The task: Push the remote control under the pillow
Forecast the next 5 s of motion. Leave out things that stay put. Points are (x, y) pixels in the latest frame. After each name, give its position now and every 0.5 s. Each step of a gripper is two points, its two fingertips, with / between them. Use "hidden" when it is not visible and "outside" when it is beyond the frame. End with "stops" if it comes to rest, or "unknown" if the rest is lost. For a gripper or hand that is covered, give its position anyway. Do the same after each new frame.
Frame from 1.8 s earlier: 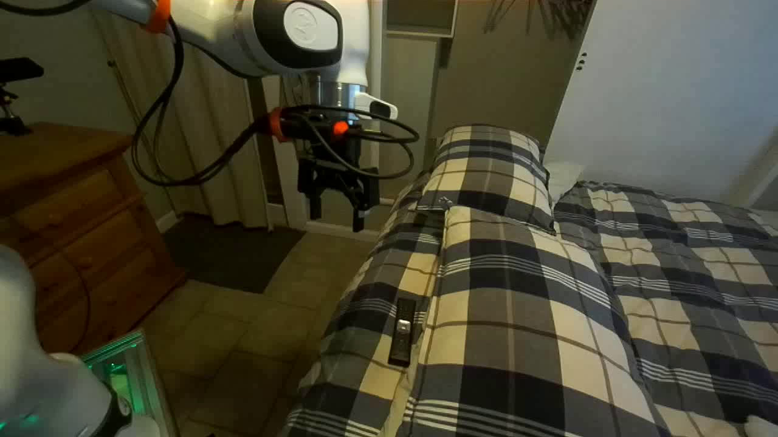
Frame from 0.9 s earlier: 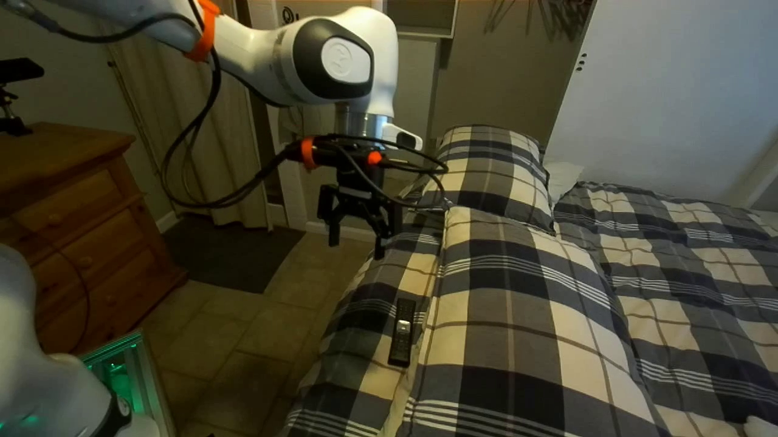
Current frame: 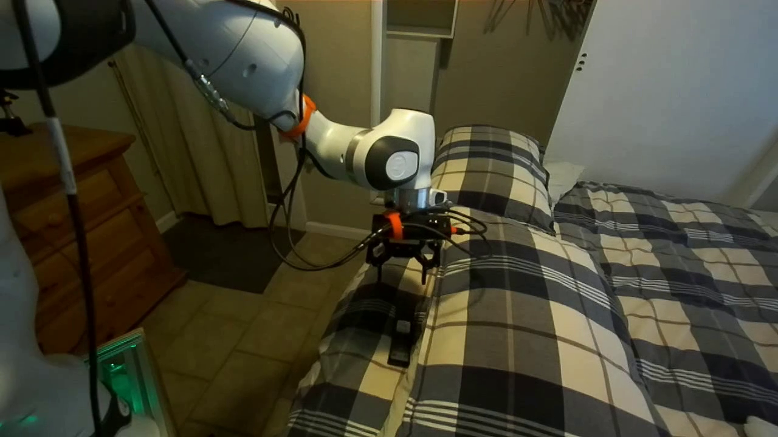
black remote control: (402, 331) (402, 331) (402, 331) (402, 331) (402, 331) (402, 331) (402, 331) (402, 331) (398, 330) (394, 315) (394, 299)
gripper: (423, 283)/(383, 281) (424, 281)/(384, 280) (423, 283)/(383, 281) (412, 293)/(375, 289) (412, 297)/(378, 297) (417, 312)/(383, 313) (422, 315)/(389, 316) (415, 322)/(395, 323) (413, 323)/(395, 323) (400, 305)/(383, 307) (402, 287)/(386, 294)

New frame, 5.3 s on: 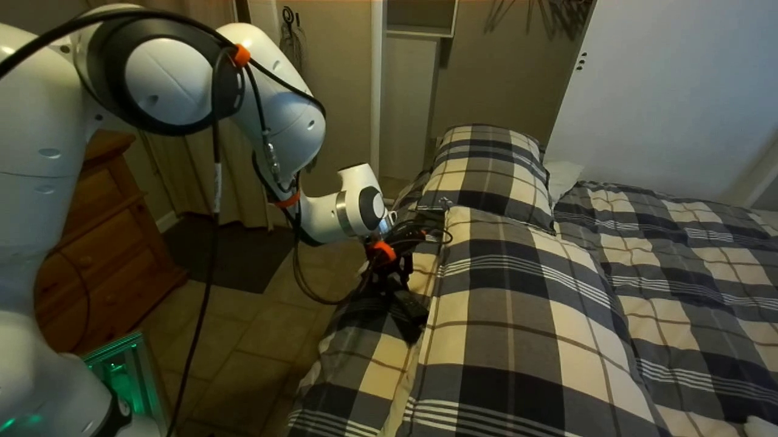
black remote control: (397, 297) (400, 294) (399, 296) (399, 298) (399, 307) (400, 309) (401, 321) (404, 324) (403, 324) (399, 324) (395, 329)
gripper: (406, 290)/(391, 299) (419, 293)/(406, 305) (405, 296)/(395, 308) (409, 297)/(401, 310) (407, 312)/(397, 324) (409, 312)/(399, 325) (414, 312)/(407, 328) (424, 316)/(422, 335) (424, 304)/(422, 336) (415, 307)/(410, 339) (404, 319)/(393, 348)

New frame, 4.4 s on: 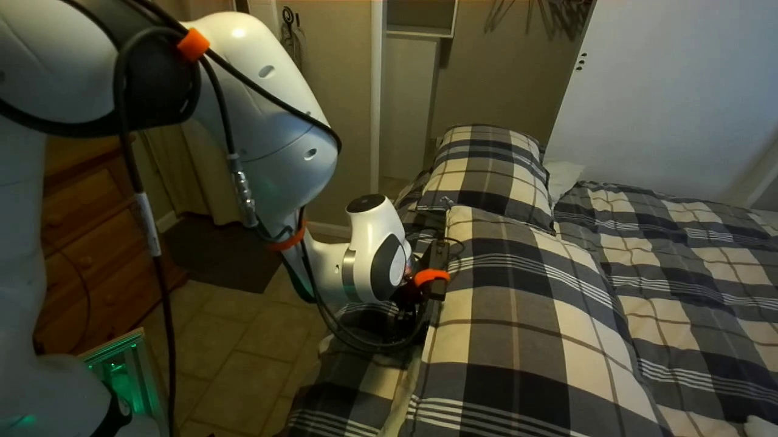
black remote control: (400, 323) (396, 328) (392, 333) (391, 336) (398, 336) (403, 332) (406, 327) (406, 320) (409, 314) (415, 310) (425, 311)
gripper: (419, 304)/(415, 336) (406, 316)/(396, 346) (396, 329)/(384, 358) (393, 326)/(383, 356) (402, 330)/(396, 356) (405, 331)/(402, 349) (407, 326)/(403, 343) (406, 315)/(402, 332) (405, 312)/(399, 328) (417, 310)/(410, 326) (428, 313)/(420, 329)

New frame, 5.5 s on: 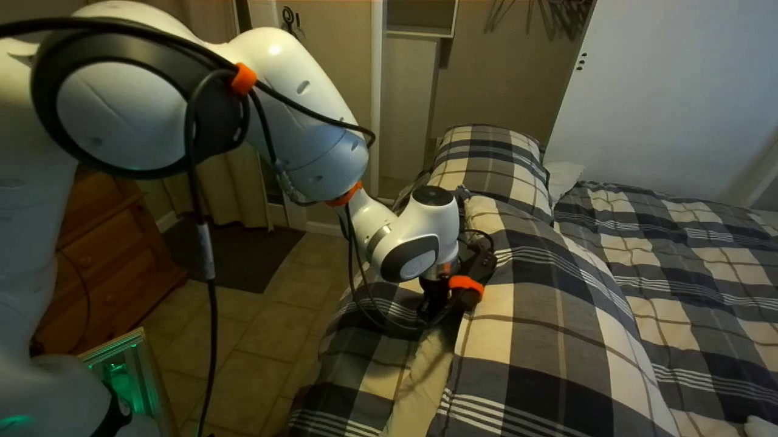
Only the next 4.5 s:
black remote control: (436, 312) (452, 314) (461, 311) (462, 311) (463, 312) (463, 316) (461, 318) hidden hidden hidden
gripper: (443, 307)/(434, 323) (458, 306)/(445, 319) (472, 297)/(455, 306) (479, 294)/(460, 299) (483, 291)/(463, 294) (490, 289)/(461, 291) (479, 287)/(444, 288) (435, 280)/(402, 277) (430, 262)/(394, 261) (434, 228)/(395, 233)

